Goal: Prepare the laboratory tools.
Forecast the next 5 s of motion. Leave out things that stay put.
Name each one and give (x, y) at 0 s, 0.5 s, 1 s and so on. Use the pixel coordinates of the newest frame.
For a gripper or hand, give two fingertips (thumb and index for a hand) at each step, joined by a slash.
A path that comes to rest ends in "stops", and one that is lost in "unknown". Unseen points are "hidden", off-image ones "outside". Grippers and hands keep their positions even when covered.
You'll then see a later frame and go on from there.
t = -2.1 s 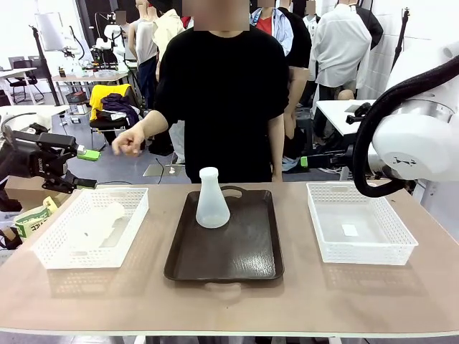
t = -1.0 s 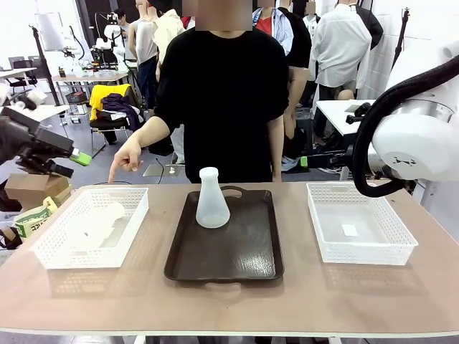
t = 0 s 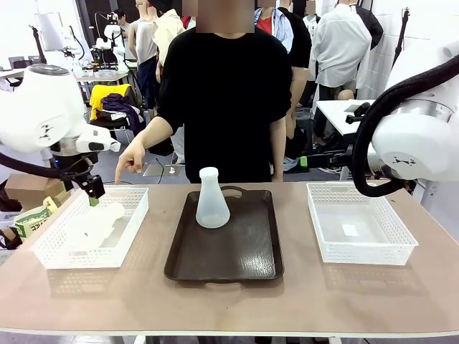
hand on the left: (138, 171)/(116, 184) (141, 172)/(120, 186) (142, 172)/(123, 186) (163, 171)/(150, 178) (183, 181)/(174, 189) (188, 188)/(180, 199) (189, 188)/(182, 199) stops
hand on the right: (272, 188)/(275, 198) (272, 188)/(276, 198) (273, 188)/(276, 198) (271, 188)/(275, 197) (270, 187)/(275, 197) (271, 187)/(275, 197) (272, 187)/(277, 197) (273, 188)/(278, 197) (275, 187)/(280, 196) (277, 185)/(282, 194) (279, 184)/(284, 192)
robot's left gripper: (94, 204)/(70, 190) (109, 202)/(85, 194) (118, 207)/(94, 200) (122, 214)/(99, 207) (124, 216)/(102, 210) (121, 218)/(108, 214) (121, 218)/(108, 214) (121, 218)/(108, 214) (121, 218)/(108, 214) (121, 218)/(108, 214) (126, 211)/(114, 208)

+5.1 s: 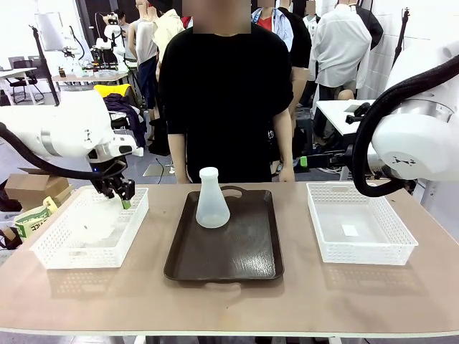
translucent plastic conical flask: (97, 218) (90, 197) (86, 197) (87, 197) (93, 185) (123, 169) (153, 172) (154, 178) (167, 193) (187, 204) (208, 213)
hand on the left: (191, 188)/(184, 198) (190, 186)/(183, 197) (189, 185)/(182, 196) (189, 185)/(182, 196) (191, 186)/(184, 196) (197, 184)/(190, 196) (202, 183)/(196, 195) (206, 185)/(201, 196) stops
hand on the right: (279, 183)/(285, 191) (269, 157)/(273, 163) (242, 169)/(244, 183) (235, 174)/(237, 197) (238, 172)/(239, 196) (241, 168)/(241, 193) (243, 167)/(241, 192) (244, 166)/(242, 192) (246, 164)/(244, 189) (249, 163)/(247, 188) (252, 163)/(250, 188)
robot's left gripper: (127, 206)/(114, 203) (125, 184)/(112, 180) (123, 186)/(110, 182) (123, 185)/(110, 182) (129, 180)/(117, 175) (147, 143)/(138, 138) (183, 148)/(184, 142) (172, 155)/(177, 149) (180, 169)/(187, 162) (205, 204)/(213, 190) (210, 199)/(217, 186)

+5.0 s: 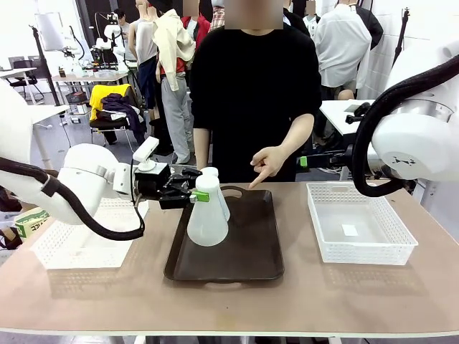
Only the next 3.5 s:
translucent plastic conical flask: (208, 213) (206, 219) (205, 224) stops
hand on the right: (252, 163)/(250, 188) (250, 163)/(247, 189) (251, 162)/(247, 185) (266, 156)/(259, 167) (286, 172)/(285, 179) (297, 185)/(301, 195) stops
robot's left gripper: (210, 199)/(217, 186) (210, 205)/(216, 194) (208, 209)/(217, 196) (203, 213)/(216, 195) stops

